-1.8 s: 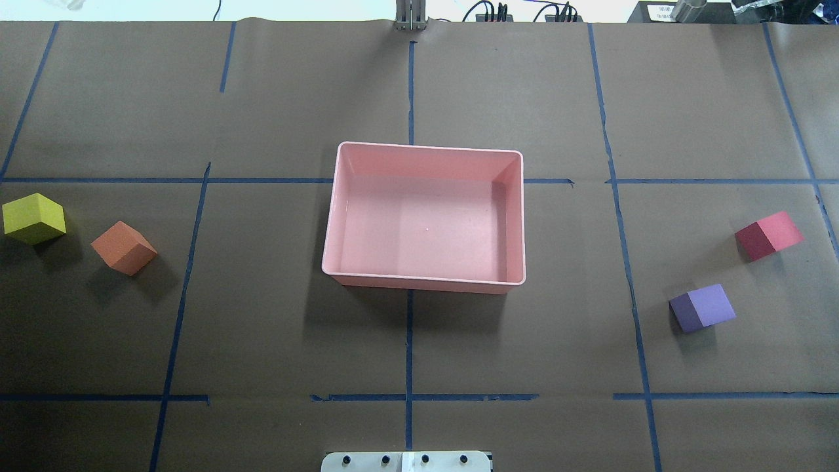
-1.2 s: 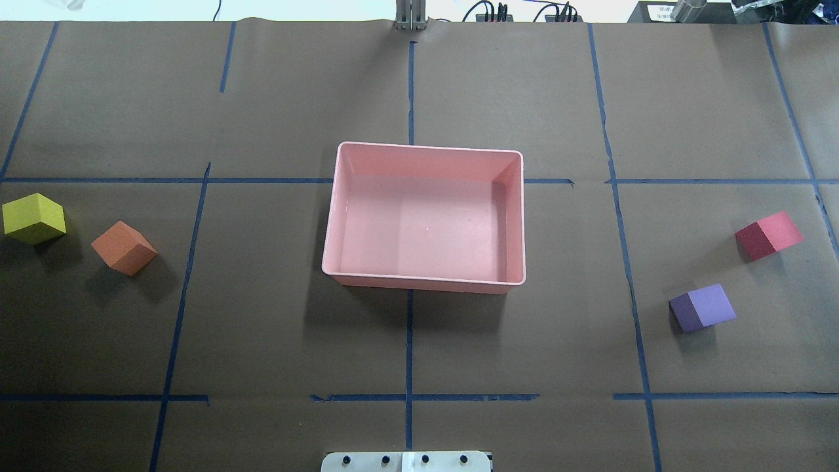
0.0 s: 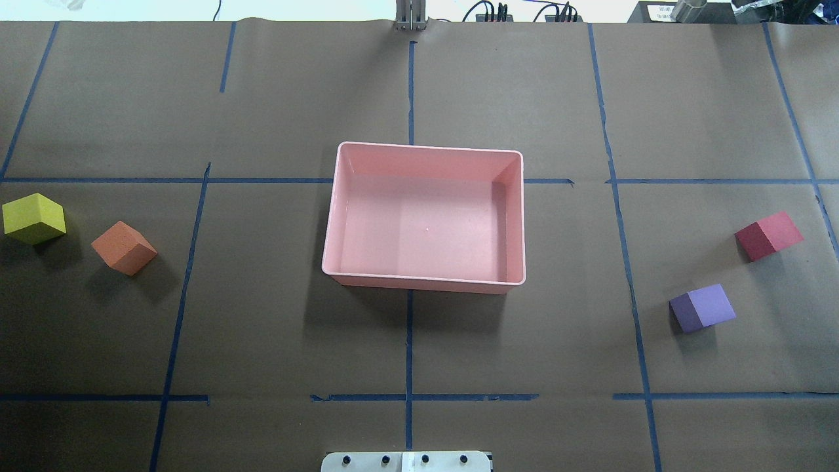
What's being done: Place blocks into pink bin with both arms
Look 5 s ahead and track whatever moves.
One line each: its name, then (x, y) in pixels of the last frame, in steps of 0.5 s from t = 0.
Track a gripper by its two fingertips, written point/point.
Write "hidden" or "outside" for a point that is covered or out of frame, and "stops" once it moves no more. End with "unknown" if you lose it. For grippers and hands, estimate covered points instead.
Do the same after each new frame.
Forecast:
red block: (770, 236) (770, 236) (770, 236) (770, 236) (766, 231) (729, 198) (621, 148) (491, 149) (425, 169) (418, 186) (416, 193)
robot's right gripper: outside (776, 163)/(817, 146) (750, 204)/(790, 187) (754, 225)/(793, 210) (754, 239)/(789, 225) (723, 204)/(751, 195) (601, 136)/(636, 136) (462, 136)/(499, 142) (411, 149)/(460, 154) (472, 126)/(530, 121) (609, 102)/(663, 88)

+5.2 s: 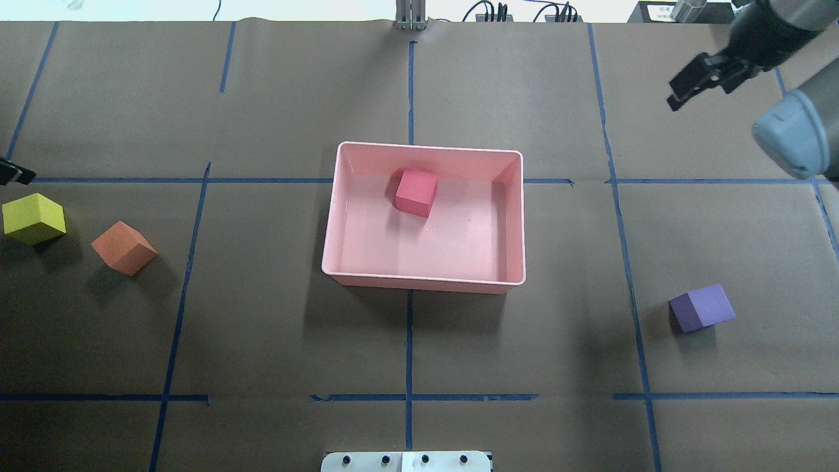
orange block: (123, 248) (123, 248) (123, 248) (125, 248) (130, 250) (135, 237) (166, 180) (261, 163) (347, 177) (376, 194) (374, 199)
robot's left gripper: outside/(27, 180) (65, 196)/(94, 228) (90, 223)/(116, 255) (97, 238)/(123, 269) (113, 240)/(136, 266) (123, 232)/(142, 247) (149, 181)/(174, 191) (232, 147)/(263, 152) (337, 159)/(381, 159) (276, 172)/(335, 180) (196, 152)/(255, 168)
robot's right gripper: (669, 107)/(719, 90) (759, 135)/(804, 116) (766, 139)/(811, 121) (767, 140)/(812, 121) (767, 141)/(812, 123) (772, 150)/(816, 133) (776, 154)/(820, 137) (774, 153)/(819, 136) (765, 147)/(811, 132) (740, 164)/(787, 150) (710, 254)/(756, 242)

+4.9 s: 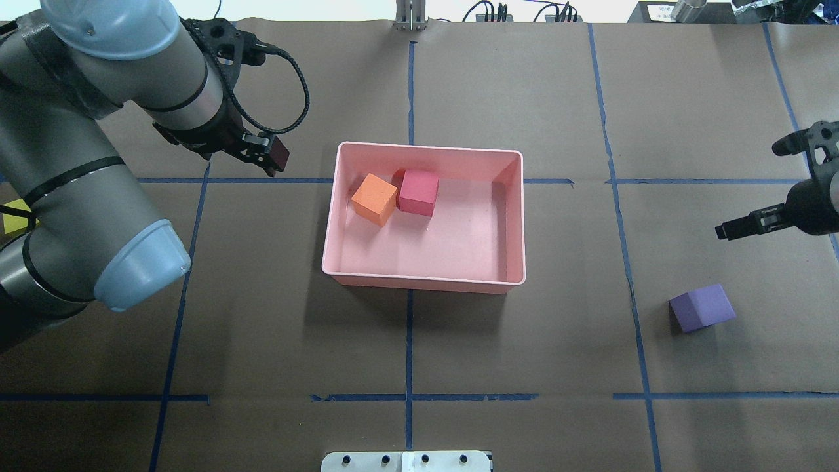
purple block: (701, 308) (701, 308) (701, 308) (696, 307) (671, 246) (590, 180) (497, 183) (452, 232) (443, 260) stops
robot's left gripper: (211, 157)/(270, 172) (177, 146)/(237, 163) (175, 145)/(234, 162) (173, 144)/(233, 161) (125, 122)/(181, 145) outside/(42, 144) outside outside outside outside outside/(33, 199)
robot's right gripper: (718, 233)/(764, 220) (688, 294)/(736, 282) (688, 315)/(734, 302) (682, 318)/(714, 309) (653, 260)/(686, 256) (569, 186)/(607, 186) (463, 176)/(503, 179) (435, 174)/(494, 175) (495, 126)/(555, 120) (590, 84)/(647, 74) (618, 76)/(674, 65)

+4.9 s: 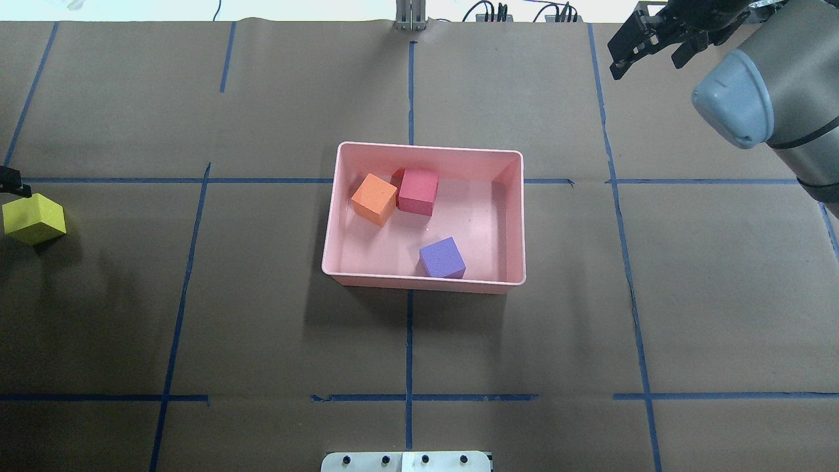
yellow block: (34, 219) (34, 219) (40, 214) (59, 197) (78, 180) (201, 177) (328, 175) (383, 197) (393, 233) (401, 260) (401, 260)
robot's left gripper: outside/(26, 196) outside/(42, 209) (13, 233)/(61, 222) (26, 229)/(67, 220) (70, 190)/(100, 183) (174, 126)/(209, 119) (324, 160)/(358, 151) (313, 181)/(369, 177) (133, 113)/(192, 126) outside/(13, 78) outside
robot's right gripper: (615, 76)/(672, 65) (624, 82)/(680, 71) (630, 88)/(686, 76) (634, 91)/(690, 80) (671, 120)/(722, 106) (770, 148)/(815, 130) (832, 178)/outside (834, 180)/outside (836, 180)/outside outside outside

